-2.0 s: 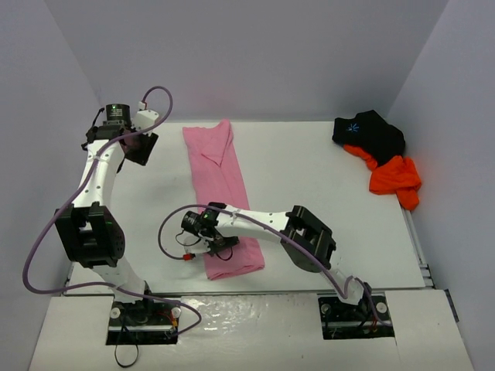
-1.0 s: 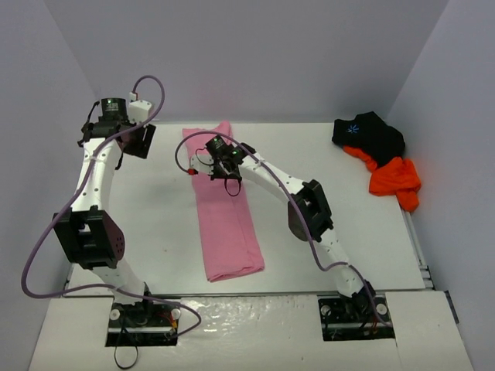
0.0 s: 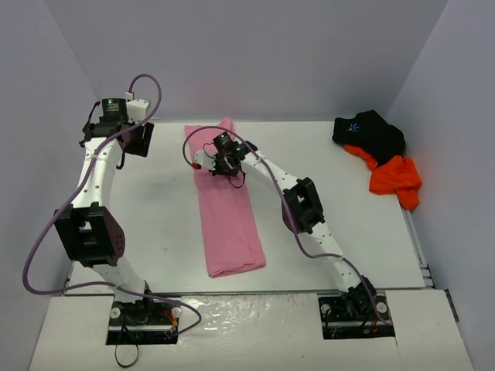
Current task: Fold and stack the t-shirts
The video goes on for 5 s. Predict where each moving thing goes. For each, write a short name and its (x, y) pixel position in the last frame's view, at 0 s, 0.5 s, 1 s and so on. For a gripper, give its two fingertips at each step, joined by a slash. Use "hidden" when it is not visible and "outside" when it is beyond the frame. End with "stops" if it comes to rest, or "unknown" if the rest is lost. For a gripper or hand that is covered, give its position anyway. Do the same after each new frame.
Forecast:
pink t-shirt: (224, 198) (235, 189) (244, 183) stops
robot's left gripper: (127, 147)/(144, 151) (129, 150)/(146, 154) (162, 158)/(177, 167) (202, 179)/(211, 189) (202, 198)/(209, 197) (205, 217)/(212, 213) (221, 228)/(224, 226) (215, 235)/(225, 230) (222, 240)/(232, 236) (227, 241)/(236, 237) (231, 238)/(232, 238)
robot's right gripper: (228, 173)/(228, 172) (245, 162)/(245, 161) (252, 167)/(257, 151) (293, 175)/(302, 155) (300, 212)/(308, 208) (284, 219)/(290, 216) (280, 227)/(288, 225) (281, 229)/(289, 228) (277, 231)/(284, 231) (272, 237)/(277, 237) (274, 239)/(274, 239)

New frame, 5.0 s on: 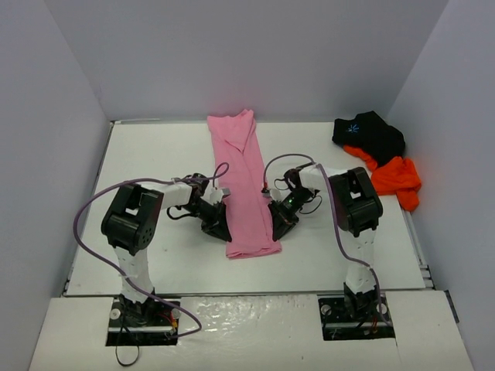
pink t-shirt: (244, 183) (243, 179) (238, 168) (236, 160) (235, 156) stops
robot's left gripper: (231, 239)/(232, 239) (230, 221)/(231, 221) (221, 204)/(222, 204) (221, 187)/(222, 187) (216, 176)/(216, 175) (213, 163)/(213, 162) (210, 163)/(219, 158) (206, 154)/(216, 151) (208, 144)/(209, 144) (208, 148)/(209, 147) (210, 150)/(211, 150)
robot's right gripper: (274, 239)/(274, 239) (276, 229)/(276, 229) (269, 211)/(270, 210) (262, 194)/(263, 193) (258, 179)/(259, 178) (259, 166)/(260, 166) (255, 169)/(262, 166) (263, 164)/(270, 158) (248, 167)/(248, 166) (243, 185)/(243, 185) (241, 184)/(242, 183)

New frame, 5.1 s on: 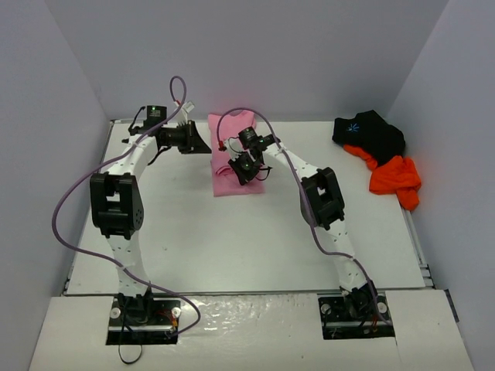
pink t-shirt: (235, 153) (234, 163) (230, 196) (232, 206) stops
robot's left gripper: (211, 151)/(212, 151) (213, 153)/(213, 153) (204, 145)/(207, 145) (190, 134)/(192, 134) (189, 139)/(191, 139) (188, 139)/(190, 139) (187, 142)/(189, 142) (187, 143)/(189, 143) (191, 171)/(195, 171) (207, 200)/(211, 198) (208, 204)/(213, 202)
robot's right gripper: (241, 185)/(242, 184) (238, 198)/(239, 197) (233, 236)/(233, 235) (236, 246)/(236, 245) (239, 234)/(239, 233) (233, 232)/(234, 231) (231, 205)/(231, 204) (242, 176)/(242, 175) (269, 179)/(275, 170) (266, 211)/(269, 209) (261, 218)/(263, 217)

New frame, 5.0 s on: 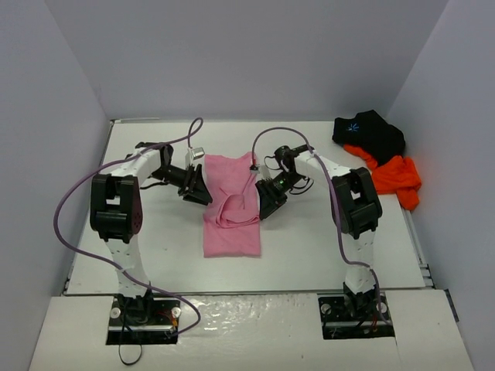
robot's left gripper: (208, 204)/(213, 202) (211, 213)/(217, 209) (213, 227)/(219, 225) (214, 237)/(221, 237) (212, 232)/(220, 234) (210, 225)/(218, 229) (217, 224)/(225, 229) (218, 223)/(219, 224) (217, 206)/(218, 207) (212, 201)/(213, 201) (207, 200)/(219, 205)
robot's right gripper: (261, 218)/(263, 217) (259, 218)/(263, 217) (261, 218)/(265, 216) (262, 217)/(266, 215) (262, 217)/(266, 215) (261, 218)/(265, 215) (261, 219)/(266, 216) (262, 219)/(266, 216) (259, 211)/(263, 208) (245, 233)/(248, 227) (241, 223)/(243, 219)

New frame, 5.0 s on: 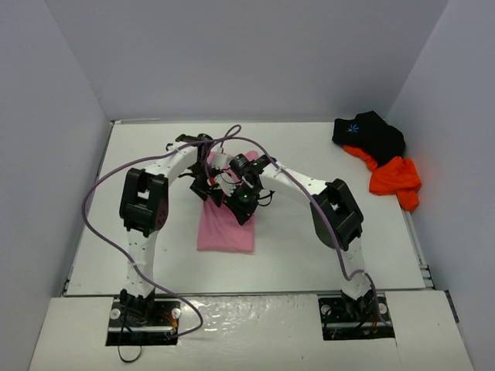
robot's left gripper: (207, 200)/(219, 205) (189, 184)/(209, 192) (188, 186)/(207, 194) (162, 172)/(183, 174) (160, 172)/(181, 173) (160, 172)/(181, 173) (160, 172)/(181, 173) (159, 172)/(181, 173) (127, 162)/(154, 162) (122, 165)/(149, 164) (119, 169)/(146, 167)
robot's right gripper: (241, 223)/(243, 219) (233, 199)/(234, 196) (243, 188)/(245, 184) (255, 214)/(257, 210) (246, 227)/(247, 223) (237, 218)/(238, 215) (243, 196)/(244, 192) (252, 178)/(257, 169) (232, 212)/(236, 198) (230, 239)/(231, 227) (222, 250)/(222, 240)

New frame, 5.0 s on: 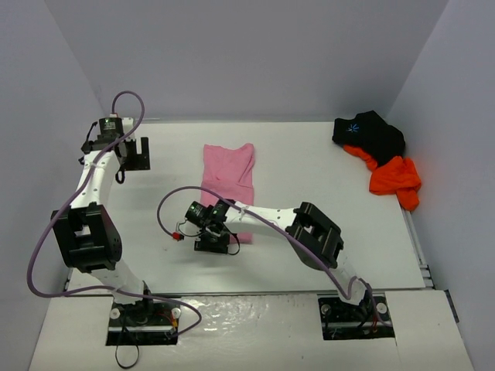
pink t-shirt: (227, 194) (227, 194) (227, 194) (227, 194) (226, 195) (224, 201) (224, 190) (220, 202) (217, 201) stops
robot's right gripper: (222, 250)/(222, 240) (221, 248)/(221, 237) (221, 243)/(222, 232) (223, 238)/(223, 234) (221, 241)/(221, 239) (217, 235)/(217, 234) (217, 193)/(217, 191) (205, 223)/(205, 222) (203, 218)/(203, 216) (212, 169)/(213, 167) (219, 178)/(219, 177)

